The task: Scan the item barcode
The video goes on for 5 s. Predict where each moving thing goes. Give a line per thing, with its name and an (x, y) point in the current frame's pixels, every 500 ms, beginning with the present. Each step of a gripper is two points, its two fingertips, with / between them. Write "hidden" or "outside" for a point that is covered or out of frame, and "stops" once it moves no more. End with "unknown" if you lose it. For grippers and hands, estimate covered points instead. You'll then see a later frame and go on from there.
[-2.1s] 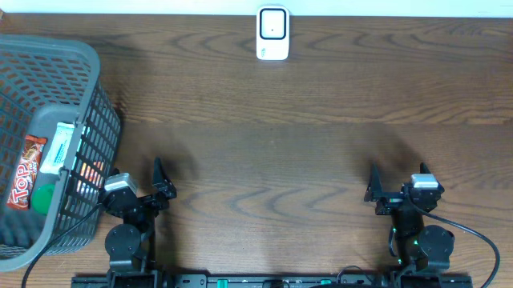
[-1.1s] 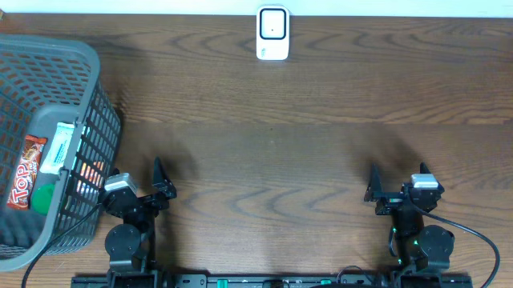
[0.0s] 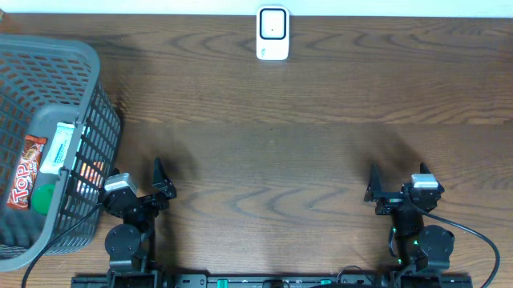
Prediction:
robot's left gripper: (117, 170)/(156, 160) (117, 170)/(156, 160) (117, 170)/(156, 160) (117, 170)/(156, 160) (133, 166)/(171, 162) (150, 166)/(188, 169) (151, 155)/(190, 159) (144, 154)/(185, 159) (136, 133)/(180, 137) (140, 131)/(184, 136) (52, 118)/(109, 102)

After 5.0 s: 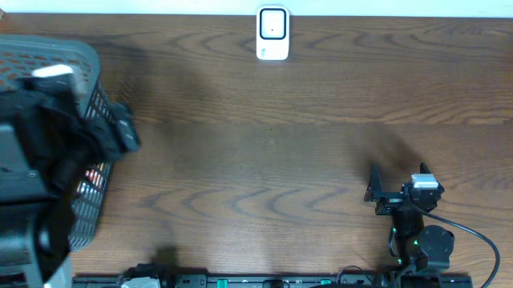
small jar with green lid: hidden (48, 199) (48, 199) (48, 199) (48, 199) hidden (56, 202) hidden (58, 202) hidden (18, 94)
robot's left gripper: (61, 118)/(118, 104) outside/(6, 130) (16, 209)/(39, 166) (22, 215)/(41, 174) (30, 223)/(46, 185) (43, 226)/(59, 190) (51, 228)/(67, 192) (53, 226)/(68, 191) (56, 226)/(70, 190) (58, 220)/(68, 194) (37, 163)/(42, 135)

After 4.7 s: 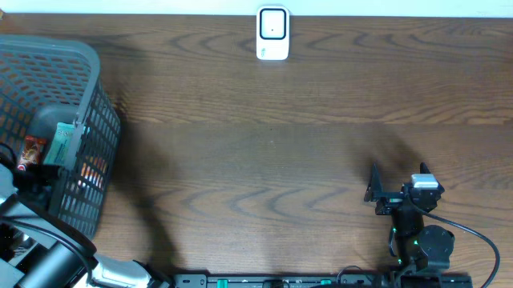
small jar with green lid: hidden (18, 94) (202, 72) (222, 101) (242, 130) (242, 139) (246, 138) (248, 134) (248, 130) stops
robot's left gripper: (58, 211)/(67, 184) (10, 105)/(14, 78) (194, 69)/(215, 58) (233, 116)/(253, 99) (238, 142)/(248, 120) (235, 152)/(241, 129) (244, 153)/(248, 129) (237, 153)/(245, 121) (187, 55)/(212, 18) outside/(16, 98) (49, 171)/(61, 131)

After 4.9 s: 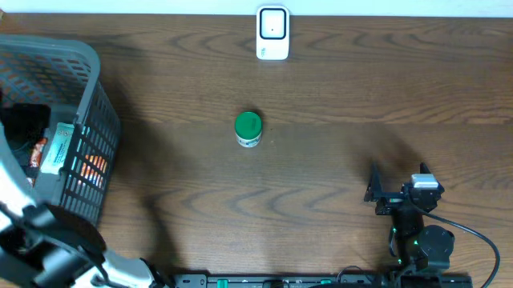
small orange and white pack: (93, 170) (93, 170) (99, 163) (129, 128) (159, 93) (230, 109) (297, 147) (301, 157) stops
robot's left gripper: (38, 169)/(50, 128) (76, 185)/(88, 151) (88, 187)/(97, 157) (69, 167)/(75, 144) (69, 94)/(78, 67) (251, 99)/(274, 90) (294, 151)/(316, 149) (283, 129)/(320, 133) (2, 67)/(66, 30) (16, 146)/(42, 105) (61, 176)/(74, 139)

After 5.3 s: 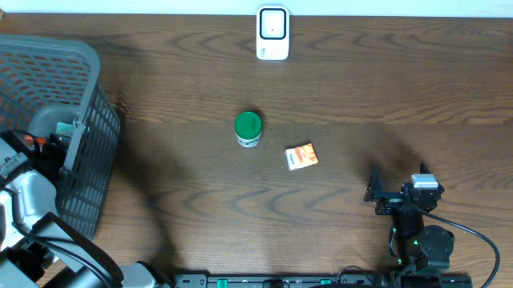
light teal wipes packet: (63, 149) (63, 148) (68, 142) (73, 137) (75, 134) (75, 135) (75, 135) (74, 133) (72, 128) (72, 125) (32, 107)
robot's left gripper: (66, 178)/(75, 142) (62, 184)/(69, 148) (55, 173)/(62, 138) (65, 156)/(66, 154) (18, 118)/(18, 117) outside/(2, 113) (63, 162)/(71, 130) (73, 163)/(83, 132) (80, 152)/(90, 123) (85, 137)/(86, 136) (29, 132)/(30, 130)

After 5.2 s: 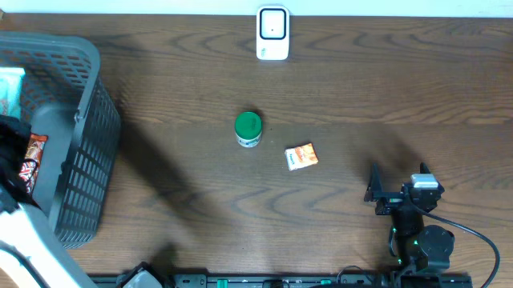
light teal wipes packet: (5, 96) (103, 48) (150, 85) (198, 122) (226, 145) stops
robot's left gripper: (10, 122)/(11, 120) (107, 77)/(108, 77) (219, 97)/(220, 97) (216, 105)/(218, 106) (204, 103)/(213, 105) (18, 114)/(61, 85) outside/(19, 132) (14, 167)/(52, 157) (2, 182)/(43, 174) (6, 187)/(34, 179) (23, 184)/(28, 183)

